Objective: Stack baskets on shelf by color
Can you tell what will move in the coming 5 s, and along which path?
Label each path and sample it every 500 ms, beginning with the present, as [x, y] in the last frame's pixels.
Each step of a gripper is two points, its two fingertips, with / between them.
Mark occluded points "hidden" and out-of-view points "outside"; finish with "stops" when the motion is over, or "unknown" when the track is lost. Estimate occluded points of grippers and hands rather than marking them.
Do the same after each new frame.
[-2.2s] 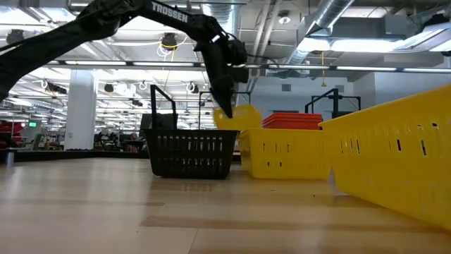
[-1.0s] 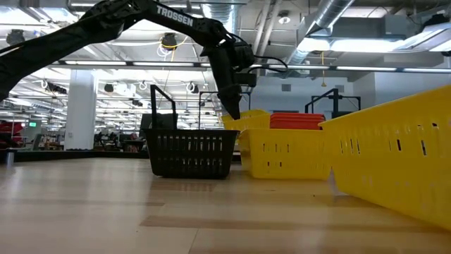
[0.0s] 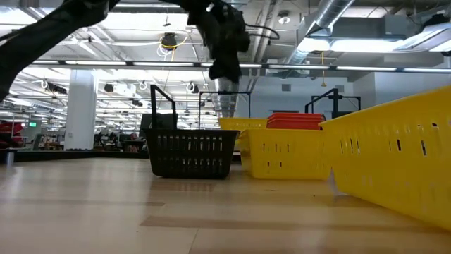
yellow plastic basket: [285, 154] [285, 154] [285, 154] [285, 154] [285, 154] [286, 154] [285, 153] [277, 153] [260, 85] [249, 66] [242, 81]
black plastic basket: [191, 153] [191, 153] [191, 153] [191, 153] [191, 153] [191, 153] [189, 153] [177, 152] stops
robot's left gripper: [239, 80]/[241, 73] [257, 54]/[257, 46] [276, 55]/[278, 49] [267, 110]/[269, 108] [259, 121]/[261, 119] [258, 129]/[259, 127] [258, 143]/[259, 142] [259, 140]/[259, 140] [262, 55]/[262, 55] [232, 37]/[232, 37] [231, 54]/[231, 54]

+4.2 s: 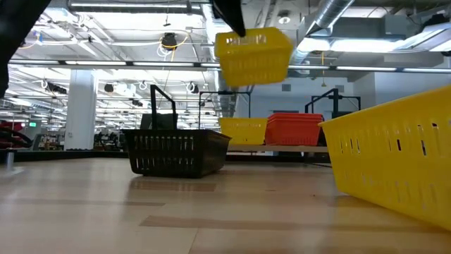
yellow plastic basket: [243, 131] [243, 131] [243, 131] [239, 131] [231, 131] [231, 131] [235, 131] stops
yellow plastic basket: [254, 57] [246, 72] [239, 87] [233, 103] [229, 121] [230, 128] [235, 128] stops
robot's left gripper: [241, 35]/[241, 35] [229, 47]/[229, 47] [230, 64]/[230, 64] [232, 87]/[232, 87] [230, 112]/[230, 112] [233, 120]/[233, 120] [232, 113]/[233, 114] [241, 38]/[242, 29] outside [279, 56]/[283, 37] [266, 81]/[271, 64]

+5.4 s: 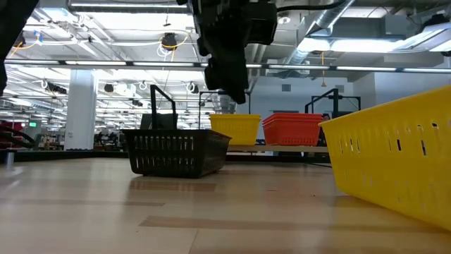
yellow plastic basket: [402, 157] [402, 157] [402, 157] [402, 157] [399, 157] [397, 157] [397, 157] [396, 158] [398, 160] [375, 109] [349, 53]
robot's left gripper: [239, 101]/[240, 88] [226, 107]/[223, 96] [230, 100]/[226, 86] [230, 100]/[225, 86] [231, 100]/[225, 86] [230, 100]/[225, 86] [230, 100]/[225, 86] [230, 100]/[225, 86] [230, 100]/[226, 86] [264, 58]/[261, 37] [291, 6]/outside
robot's right gripper: outside outside outside outside outside outside [430, 130]/[450, 136] [444, 159]/outside outside [396, 68]/[396, 68] [346, 31]/[346, 31]

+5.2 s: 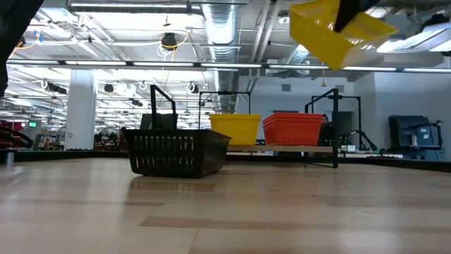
yellow plastic basket: [338, 31] [316, 15] [321, 6] [328, 4] [328, 5] [324, 10] [311, 18] [272, 46] [245, 40] [234, 37] [232, 61]
robot's left gripper: outside [268, 4]/outside outside [294, 1]/outside outside outside [283, 10]/[283, 10] [257, 39]/[257, 39] [224, 27]/[224, 27] [221, 23]/[221, 23] [216, 54]/[216, 54]
robot's right gripper: [335, 33]/[335, 33] [316, 4]/[316, 4] outside outside outside outside outside outside outside outside outside

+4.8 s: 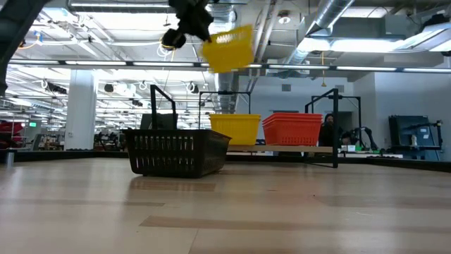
yellow plastic basket: [228, 49] [237, 78] [235, 94] [230, 97] [232, 97] [233, 99] [232, 110] [232, 116] stops
robot's left gripper: [208, 44]/[208, 44] [221, 72]/[221, 72] [218, 87]/[218, 87] [214, 88]/[214, 88] [215, 88]/[215, 88] [217, 88]/[217, 88] [219, 105]/[219, 105] [215, 108]/[215, 108] [215, 108]/[215, 108] [218, 100]/[222, 96] [217, 64]/[221, 59]

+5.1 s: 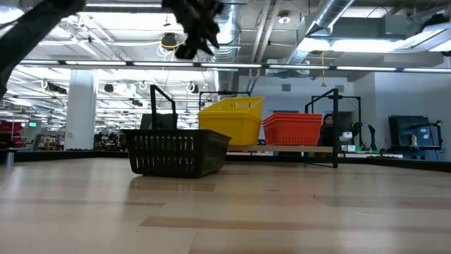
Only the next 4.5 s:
robot's left gripper: [214, 53]/[218, 47] outside outside outside stops
robot's right gripper: outside outside [237, 67]/[237, 67] [235, 91]/[235, 91] [239, 94]/[239, 94] [239, 106]/[239, 106] [237, 104]/[237, 104] [243, 88]/[243, 88] [246, 102]/[246, 102] [238, 93]/[238, 93]

